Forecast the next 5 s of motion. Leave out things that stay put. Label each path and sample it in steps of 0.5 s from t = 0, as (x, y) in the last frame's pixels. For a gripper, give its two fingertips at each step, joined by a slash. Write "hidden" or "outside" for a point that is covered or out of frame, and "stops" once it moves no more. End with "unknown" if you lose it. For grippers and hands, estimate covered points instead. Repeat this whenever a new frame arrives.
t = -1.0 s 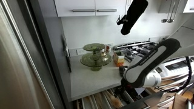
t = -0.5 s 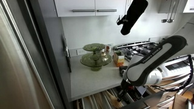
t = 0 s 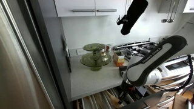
gripper: (120, 103)/(120, 103) (117, 102)/(117, 102) (119, 102)/(119, 102) (117, 102)/(117, 102) (114, 104)/(114, 104) (115, 99)/(113, 101) (126, 96)/(121, 102) (127, 93)/(122, 98) (128, 92)/(122, 98) (138, 99)/(134, 106) (142, 103)/outside

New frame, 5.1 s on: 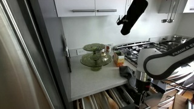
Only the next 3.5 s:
wooden spoon: (111, 101) (111, 101) (110, 99) (107, 94) (105, 91) hidden hidden hidden
dark gray utensil drawer: (117, 101) (117, 101) (114, 100) (111, 99) (109, 98) (108, 97) stops
gripper: (142, 103)/outside (142, 106)/outside (140, 104)/outside (133, 98)/(128, 104) (129, 92)/(123, 97) (125, 88)/(119, 92) (124, 82)/(118, 86) (123, 76)/(118, 80)

